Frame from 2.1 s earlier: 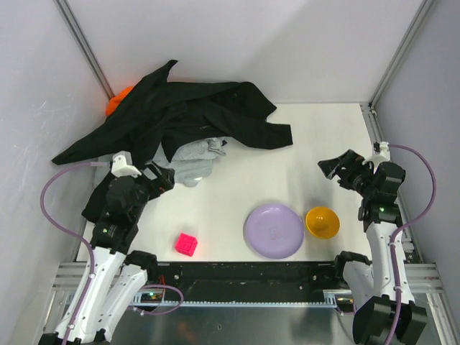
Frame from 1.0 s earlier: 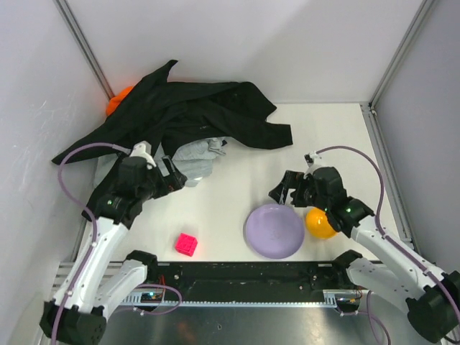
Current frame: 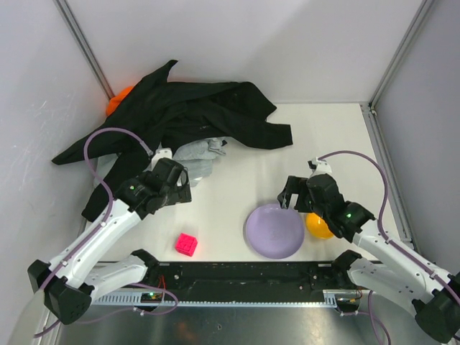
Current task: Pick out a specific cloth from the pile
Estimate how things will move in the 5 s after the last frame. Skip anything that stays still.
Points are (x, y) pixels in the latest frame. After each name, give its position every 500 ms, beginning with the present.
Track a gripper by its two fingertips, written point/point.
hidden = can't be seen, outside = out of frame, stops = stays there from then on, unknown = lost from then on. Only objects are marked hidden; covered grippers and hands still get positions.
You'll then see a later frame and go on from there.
black cloth: (172, 124) (172, 124) (172, 124) (172, 124) (172, 123) (172, 123) (164, 120) stops
light grey cloth: (169, 162) (169, 162) (169, 162) (169, 162) (168, 161) (167, 159) (161, 147) (154, 146) (158, 146) (158, 146) (155, 143)
orange cloth: (137, 109) (137, 109) (137, 109) (137, 109) (137, 109) (138, 110) (157, 117) stops
robot's left gripper: (159, 197)/(186, 194) (168, 189)/(195, 190) (200, 177)/(222, 185) (200, 169)/(221, 177) (193, 168)/(209, 172) (198, 165)/(199, 165) (171, 133)/(172, 133) (161, 137)/(162, 136) (164, 141)/(165, 140) (162, 140)/(163, 139) (153, 129)/(154, 128)
robot's right gripper: (279, 197)/(302, 198) (276, 198)/(299, 198) (282, 197)/(305, 198) (285, 196)/(308, 198) (285, 196)/(308, 198) (285, 196)/(307, 198) (286, 198)/(308, 200) (285, 200)/(307, 202) (283, 204)/(305, 206) (279, 204)/(301, 206) (272, 207)/(293, 208)

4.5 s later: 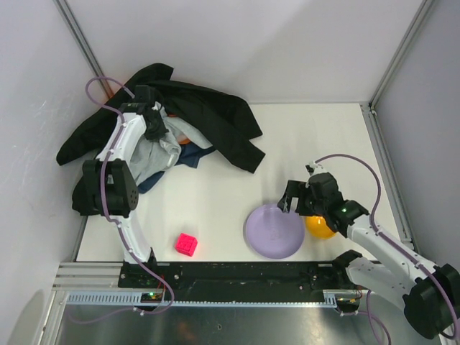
navy blue cloth: (177, 159) (174, 159) (172, 159) (172, 158) (172, 158) (172, 158) (172, 158) (172, 158) (172, 158) (168, 157) (165, 157)
light grey cloth: (157, 146) (155, 143) (153, 141) (152, 141) (151, 144) (151, 145) (153, 144) (155, 142) (156, 139) (154, 131) (151, 125)
robot's left gripper: (162, 140)/(163, 139) (152, 128)/(153, 127) (159, 132)/(160, 131) (157, 135)/(169, 125) (140, 144)/(159, 130) (135, 159)/(158, 148) (153, 164)/(175, 159) (158, 161)/(168, 159) (161, 156)/(162, 156) (151, 132)/(152, 132) (141, 127)/(143, 127)
robot's right gripper: (279, 204)/(300, 206) (272, 207)/(293, 208) (271, 204)/(293, 205) (273, 203)/(295, 203) (274, 203)/(296, 203) (273, 204)/(295, 204) (272, 205)/(294, 205) (271, 205)/(293, 205) (270, 205)/(291, 204) (267, 205)/(288, 204) (266, 205)/(288, 204)

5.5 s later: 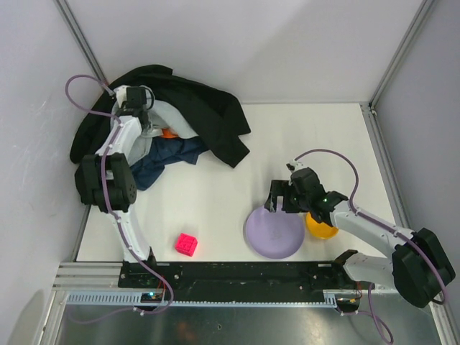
navy blue cloth: (163, 157) (161, 155) (161, 155) (161, 155) (159, 157) (158, 158) (158, 159) (156, 160) (158, 161) (168, 161) (174, 161)
robot's left gripper: (135, 129)/(136, 128) (133, 127)/(134, 127) (130, 139)/(145, 128) (139, 149)/(155, 135) (142, 151)/(159, 137) stops
robot's right gripper: (265, 205)/(287, 205) (258, 199)/(279, 198) (229, 189)/(249, 187) (205, 185)/(225, 185) (180, 170)/(199, 175) (178, 159)/(193, 171) (175, 147)/(187, 161) (174, 143)/(181, 154) (179, 149)/(179, 150) (209, 156)/(209, 156) (203, 153)/(212, 165)

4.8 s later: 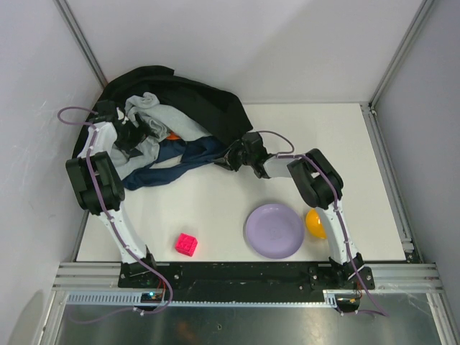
navy blue cloth: (177, 161) (169, 162) (162, 164) (159, 164) (159, 164) (171, 164) (167, 165) (162, 166) (157, 166) (159, 166) (185, 160)
light grey cloth: (150, 132) (149, 132) (147, 132) (147, 132) (147, 132) (149, 133) (149, 133) (148, 132) (147, 132) (149, 133) (158, 140)
robot's left gripper: (144, 153)/(158, 137) (144, 153)/(158, 137) (144, 153)/(158, 137) (144, 153)/(158, 137) (145, 154)/(159, 137) (145, 154)/(159, 137) (145, 154)/(159, 137) (144, 153)/(158, 137) (144, 152)/(159, 137) (147, 151)/(163, 137) (154, 144)/(172, 132)
robot's right gripper: (213, 159)/(215, 162) (190, 152)/(201, 165) (176, 142)/(187, 156) (172, 144)/(179, 155) (176, 151)/(180, 156) (203, 164)/(208, 170) (202, 159)/(211, 171) (176, 150)/(188, 162) (170, 147)/(174, 153) (180, 147)/(184, 153) (217, 149)/(221, 155)

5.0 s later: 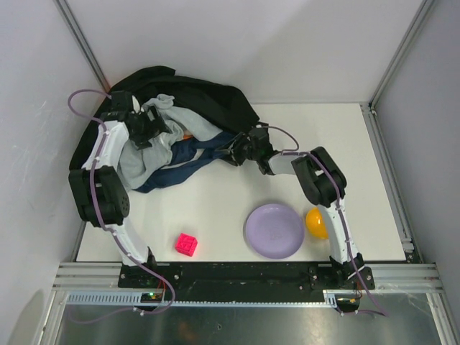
navy blue cloth: (185, 160) (191, 160) (191, 163) (189, 163) (195, 164) (203, 166) (212, 167) (218, 166) (232, 158) (279, 124) (310, 90)
black cloth: (162, 115) (162, 114) (164, 114) (164, 114) (165, 116) (167, 118) (170, 122) (170, 123) (162, 121) (158, 121) (158, 121)
light grey cloth: (158, 140) (161, 142) (159, 142) (160, 142) (164, 146) (169, 150) (176, 153) (179, 151) (169, 147) (166, 147) (165, 147)
orange cloth: (160, 122) (161, 122) (161, 122) (161, 122) (160, 122) (158, 122) (157, 122) (157, 122) (159, 124) (163, 129) (165, 131)
robot's left gripper: (154, 144)/(172, 132) (161, 153)/(182, 143) (155, 157)/(177, 149) (153, 157)/(175, 149) (154, 157)/(176, 149) (163, 154)/(186, 147) (195, 146)/(211, 143) (198, 142)/(213, 138) (183, 142)/(196, 136) (169, 145)/(183, 139) (169, 145)/(184, 138)
robot's right gripper: (217, 149)/(221, 155) (217, 148)/(231, 160) (191, 145)/(208, 154) (187, 155)/(200, 163) (179, 150)/(186, 158) (187, 160)/(187, 160) (201, 166)/(201, 166) (208, 159)/(208, 159) (227, 139)/(227, 139) (278, 87)/(278, 87) (333, 26)/(333, 27)

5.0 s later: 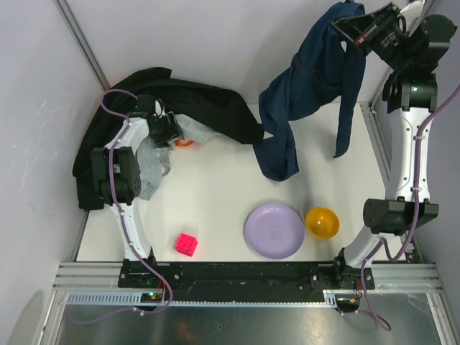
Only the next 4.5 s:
navy blue cloth: (310, 88) (342, 88) (381, 96) (373, 109) (333, 142) (323, 150) (320, 152) stops
robot's left gripper: (169, 145)/(184, 138) (169, 146)/(184, 139) (169, 146)/(184, 138) (167, 144)/(186, 135) (175, 134)/(196, 126) (181, 137)/(200, 131) (181, 129)/(198, 122) (182, 136)/(198, 131) (182, 163)/(199, 158) (155, 185)/(179, 178)
robot's right gripper: (334, 22)/(334, 22) (379, 12)/(379, 12) (447, 15)/(447, 15) (412, 32)/(412, 32) (351, 103)/(351, 103) (330, 145)/(330, 145) (321, 165)/(325, 170) (324, 158)/(338, 173) (313, 170)/(332, 182) (310, 188)/(331, 198)

